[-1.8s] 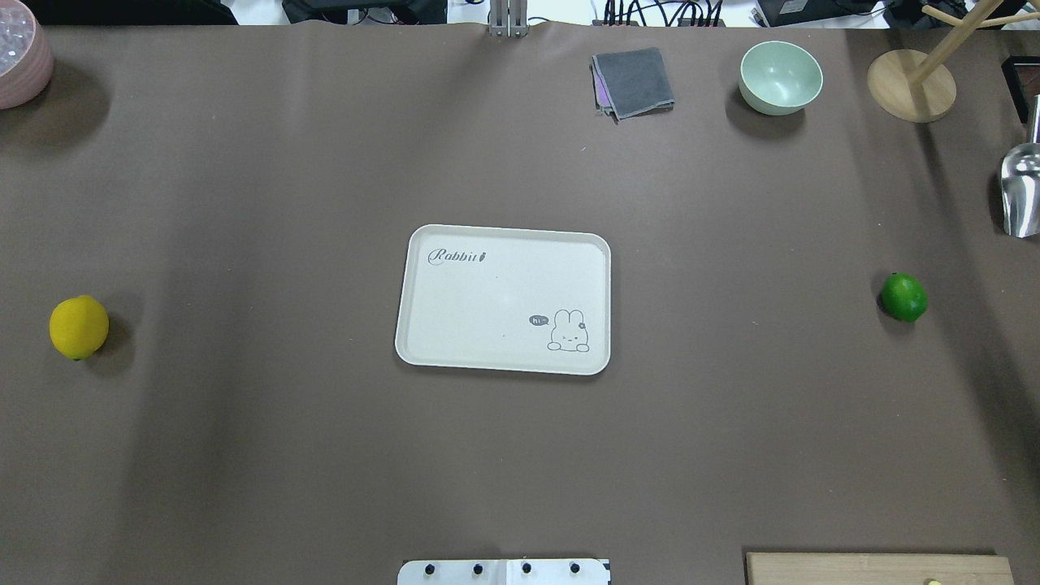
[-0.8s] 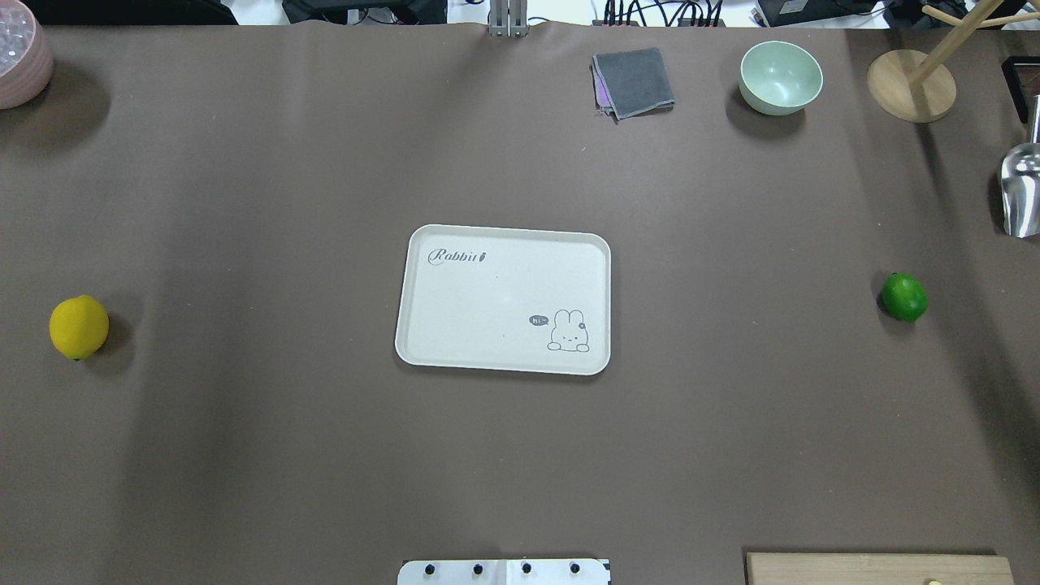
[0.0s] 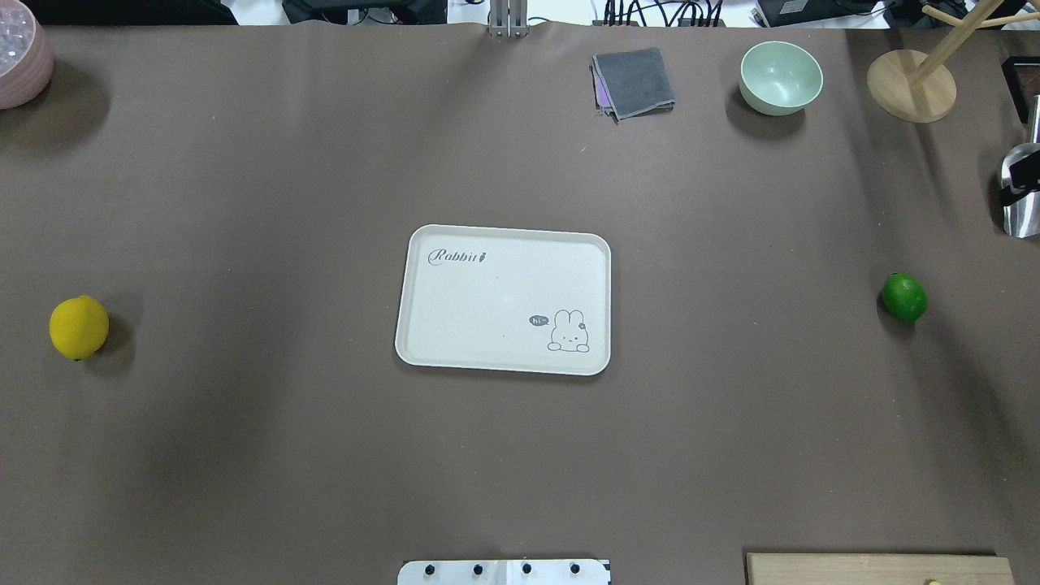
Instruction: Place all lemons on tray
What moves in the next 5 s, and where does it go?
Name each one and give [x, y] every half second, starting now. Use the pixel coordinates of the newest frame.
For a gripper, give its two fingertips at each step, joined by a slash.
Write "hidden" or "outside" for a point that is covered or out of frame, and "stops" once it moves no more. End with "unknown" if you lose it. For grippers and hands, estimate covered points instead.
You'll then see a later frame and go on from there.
yellow lemon: [78, 327] [78, 327] [78, 327] [78, 327] [78, 327] [78, 327] [78, 327] [82, 327] [101, 318] [118, 259] [165, 205]
green lemon: [904, 297] [904, 297] [904, 297] [904, 297] [904, 297] [904, 297] [904, 297] [904, 297] [902, 299] [899, 299] [891, 266]
robot's left gripper: outside outside outside/[33, 233] [4, 261]/[70, 253] outside/[60, 289] [32, 318]/[91, 309] [50, 321]/[102, 315] [63, 319]/[103, 315] [84, 315]/[125, 310] [94, 253]/[139, 249] [144, 197]/[192, 191]
robot's right gripper: [1005, 202]/outside [942, 214]/[1007, 216] [898, 225]/[956, 223] [884, 240]/[941, 238] [884, 252]/[941, 250] [870, 265]/[926, 263] [874, 278]/[928, 276] [867, 291]/[919, 289] [874, 301]/[919, 299] [880, 305]/[913, 303] [876, 270]/[908, 270]

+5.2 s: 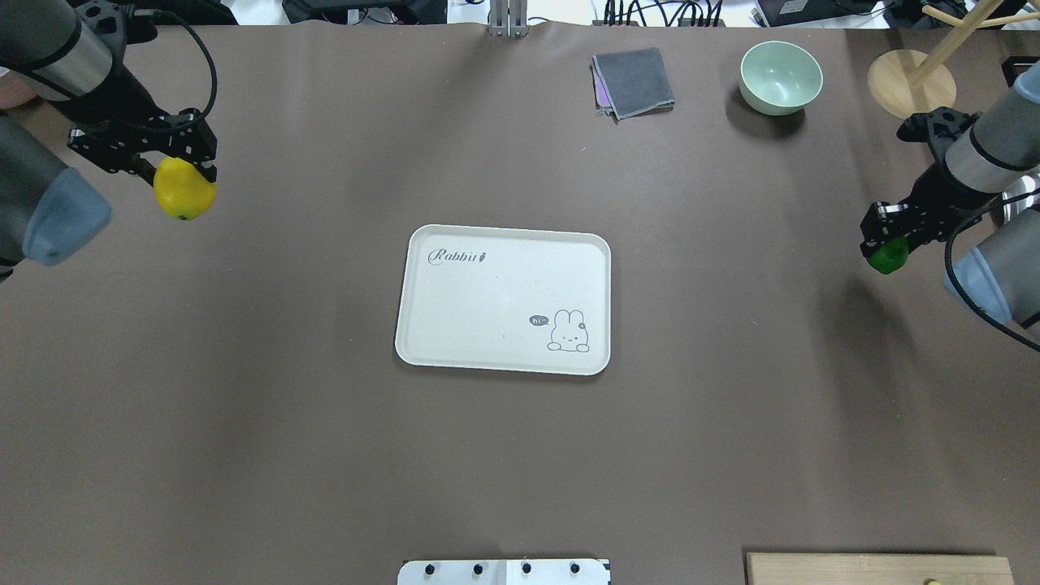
yellow lemon: [185, 187] [256, 185] [317, 211] [374, 249] [417, 291] [438, 312] stops
green lemon: [887, 250] [829, 208] [748, 204] [673, 225] [619, 246] [595, 280] [578, 279] [569, 278] stops
robot's left gripper: [164, 184]/[212, 178] [231, 181]/[279, 173] [297, 208]/[344, 198] [351, 245]/[397, 235] [395, 288]/[439, 278] [416, 309]/[457, 299] [414, 311]/[462, 299] [409, 305]/[467, 290] [382, 263]/[441, 243] [269, 197]/[329, 178] [98, 158]/[161, 147]
robot's right gripper: [865, 253]/[898, 253] [810, 210]/[844, 210] [727, 204]/[762, 206] [652, 226]/[687, 230] [598, 248]/[634, 253] [579, 286]/[614, 288] [559, 281]/[593, 282] [548, 274]/[592, 276] [561, 211]/[621, 220] [645, 144]/[705, 149] [771, 144]/[829, 140]

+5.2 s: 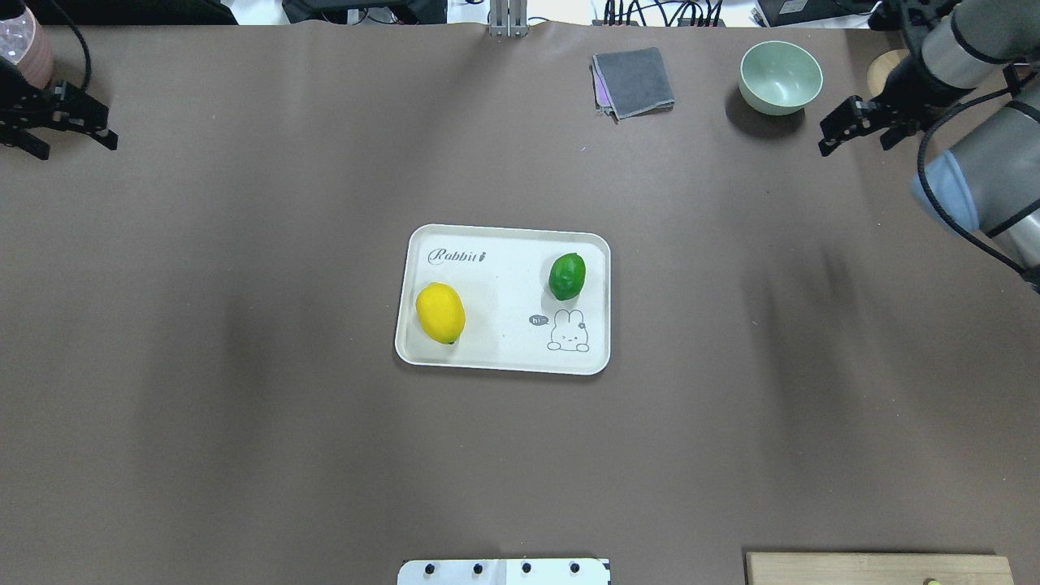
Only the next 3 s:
robot's left gripper: [45, 153]/[108, 145] outside outside outside outside outside outside
robot's right gripper: [824, 152]/[881, 146] [950, 162]/[1009, 159] outside outside outside outside outside

